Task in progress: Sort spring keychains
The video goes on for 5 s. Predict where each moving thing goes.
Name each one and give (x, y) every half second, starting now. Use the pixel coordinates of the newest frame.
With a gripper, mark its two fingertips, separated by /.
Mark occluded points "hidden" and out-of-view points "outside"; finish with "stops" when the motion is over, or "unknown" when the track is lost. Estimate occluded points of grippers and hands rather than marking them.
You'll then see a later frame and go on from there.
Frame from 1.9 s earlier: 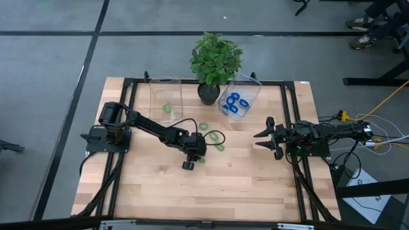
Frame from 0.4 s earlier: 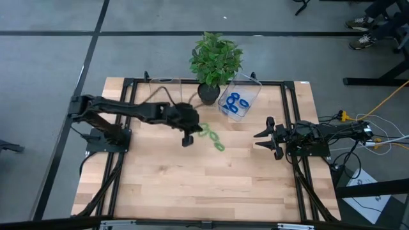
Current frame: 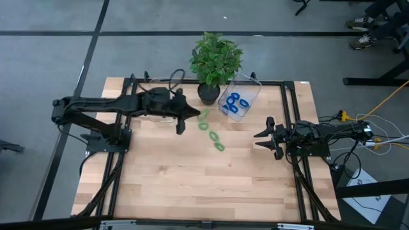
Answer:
green spring keychain: (204, 115) (197, 110) (182, 97) (166, 88) hidden hidden hidden hidden (161, 96) stops
robot's left gripper: (200, 113)/(200, 113) (194, 107)/(194, 107) (180, 95)/(180, 95) (159, 83)/(159, 83) (157, 83)/(157, 83) (154, 81)/(157, 82) (159, 86)/(163, 88) (177, 94)/(180, 97) (195, 112)/(197, 115) (205, 129)/(206, 133) (206, 133)/(206, 137)

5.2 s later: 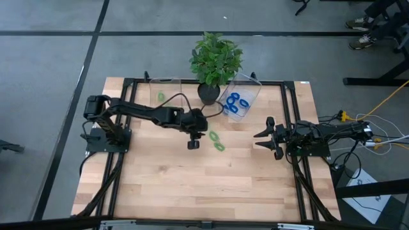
robot's left gripper: (206, 130)/(205, 134) (208, 127)/(208, 130) (207, 126)/(207, 130) (204, 128)/(204, 132) (204, 131)/(204, 132) (206, 132)/(206, 132) (205, 114)/(206, 115) (197, 99)/(197, 99) (182, 89)/(182, 90) (166, 75)/(166, 76) (162, 72)/(162, 73)

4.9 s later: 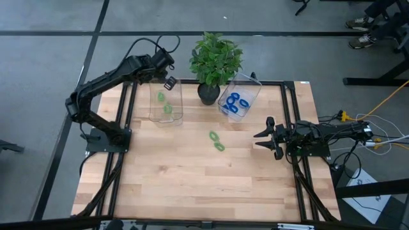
robot's left gripper: (162, 73)/(163, 73) (165, 76)/(165, 76) (169, 87)/(169, 88) (163, 94)/(164, 95) (162, 93)/(164, 96) (162, 96)/(164, 98) (170, 112)/(172, 115) (191, 128)/(190, 132) (211, 134)/(211, 138) (213, 142)/(211, 144) (217, 138)/(216, 140)

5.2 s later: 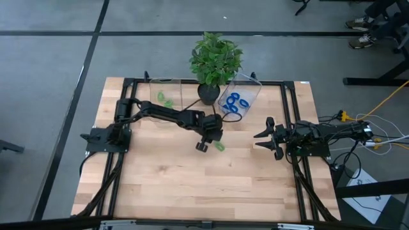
robot's left gripper: (217, 137)/(216, 140) (214, 140)/(213, 142) (212, 142)/(212, 143) (215, 138)/(215, 138) (212, 117)/(212, 117) (205, 101)/(206, 102) (193, 100)/(193, 100) (172, 95)/(173, 96) (154, 92)/(154, 92) (160, 86)/(160, 87) (165, 85)/(165, 86)

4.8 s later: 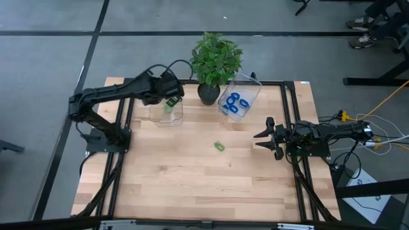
robot's left gripper: (163, 84)/(163, 84) (169, 85)/(169, 86) (171, 86)/(171, 86) (160, 89)/(160, 89) (164, 94)/(164, 94) (166, 91)/(166, 92) (165, 91)/(167, 92) (163, 90)/(168, 93) (179, 90)/(183, 93) (190, 111)/(191, 117) (197, 126)/(197, 133)

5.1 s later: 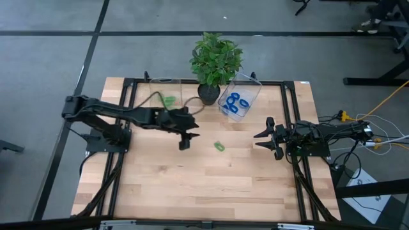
robot's left gripper: (200, 127)/(200, 135) (215, 131)/(215, 139) (218, 140)/(217, 147) (219, 141)/(219, 148) (219, 148)/(218, 152) (218, 150)/(218, 150) (219, 147)/(218, 151) (229, 146)/(228, 153) (231, 143)/(229, 152) (227, 144)/(227, 152) (225, 147)/(225, 152)

